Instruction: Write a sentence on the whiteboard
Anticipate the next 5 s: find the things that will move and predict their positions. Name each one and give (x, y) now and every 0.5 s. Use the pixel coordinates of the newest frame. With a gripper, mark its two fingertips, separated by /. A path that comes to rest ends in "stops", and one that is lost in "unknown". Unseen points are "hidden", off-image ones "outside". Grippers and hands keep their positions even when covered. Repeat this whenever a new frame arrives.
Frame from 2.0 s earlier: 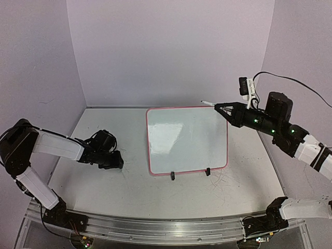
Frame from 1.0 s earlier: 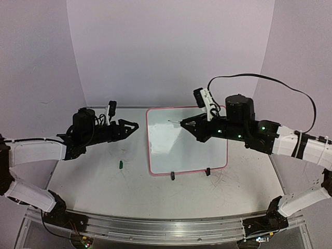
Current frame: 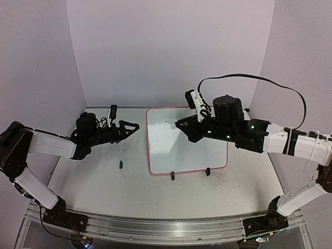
white marker: (177, 123) (177, 123) (176, 123) (172, 125) (168, 129) (166, 131) (165, 132) stops
left gripper: (139, 125)/(139, 128) (133, 115)/(134, 117) (143, 124)/(144, 127) (145, 127)/(145, 130) (147, 129)/(147, 132) stops
right gripper: (176, 122)/(176, 125) (176, 121)/(176, 125) (175, 122)/(175, 125) (171, 124)/(171, 127) (167, 128)/(167, 131) (165, 130)/(165, 133) (164, 131)/(164, 133) stops

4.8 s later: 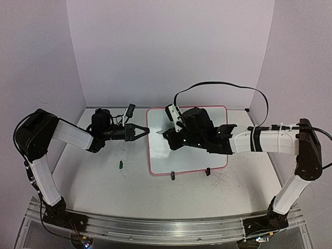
white marker: (164, 134) (163, 134) (161, 134) (160, 137) (159, 140) (160, 145) (165, 142) (166, 139) (166, 140) stops
right gripper: (163, 133)/(163, 135) (162, 133)/(162, 135) (159, 133)/(159, 136) (158, 136)/(158, 138) (157, 139)/(157, 141) (158, 144)/(159, 147) (163, 141)/(164, 144) (165, 138)/(165, 140) (165, 139)/(165, 142) stops

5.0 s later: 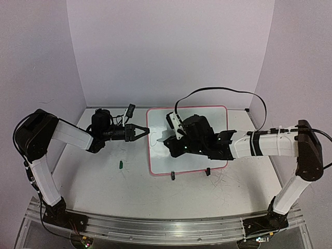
white marker: (165, 142) (165, 143) (165, 145) (168, 145) (169, 144) (169, 142) (168, 140) (166, 139) (166, 140) (167, 144) (172, 139)
right gripper: (164, 141)/(164, 143) (164, 142)/(164, 144) (164, 144)/(164, 146) (167, 144)/(167, 147) (167, 143)/(167, 146) (167, 141)/(167, 144) (167, 139)/(167, 141) (165, 138)/(165, 141) (164, 139)/(164, 141) (165, 143)/(165, 146) (171, 138)/(171, 140)

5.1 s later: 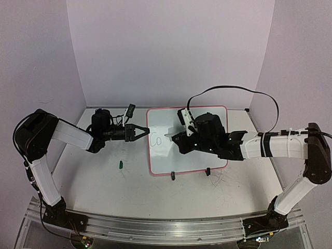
white marker: (173, 137) (172, 140) (171, 139) (171, 140) (171, 143) (171, 145) (172, 144) (173, 141) (173, 139) (173, 142) (175, 145)
right gripper: (172, 136)/(172, 139) (170, 138)/(170, 141) (169, 138)/(169, 141) (169, 139)/(169, 141) (169, 142)/(169, 144) (169, 144)/(169, 146) (170, 143)/(170, 145) (171, 140)/(171, 142) (172, 138)/(172, 141) (171, 141)/(171, 144) (173, 144)/(173, 147)

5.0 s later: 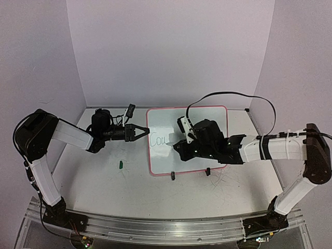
white marker: (175, 145) (176, 137) (175, 139) (174, 140) (175, 140) (176, 142) (176, 144) (176, 145) (176, 142) (176, 140) (183, 139)
right gripper: (173, 144)/(173, 147) (175, 136)/(174, 139) (173, 138)/(173, 141) (173, 139)/(173, 141) (173, 139)/(173, 142) (174, 141)/(174, 143) (175, 143)/(175, 145) (175, 144)/(175, 146) (174, 141)/(174, 143) (175, 139)/(175, 141) (182, 138)/(182, 141)

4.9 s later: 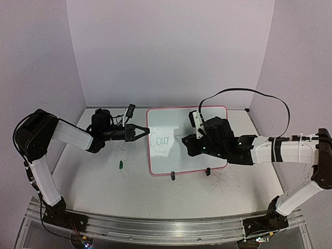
white marker: (183, 139) (182, 139) (180, 139) (179, 140) (179, 142) (179, 145) (180, 143) (181, 142) (182, 143) (184, 140) (185, 141)
right gripper: (182, 137)/(182, 141) (180, 138)/(180, 141) (179, 138)/(179, 141) (178, 139)/(178, 141) (177, 141)/(177, 144) (178, 144)/(178, 146) (178, 142)/(178, 145) (179, 141)/(179, 144) (181, 142)/(181, 145) (183, 139)/(183, 142) (184, 140)/(184, 143)

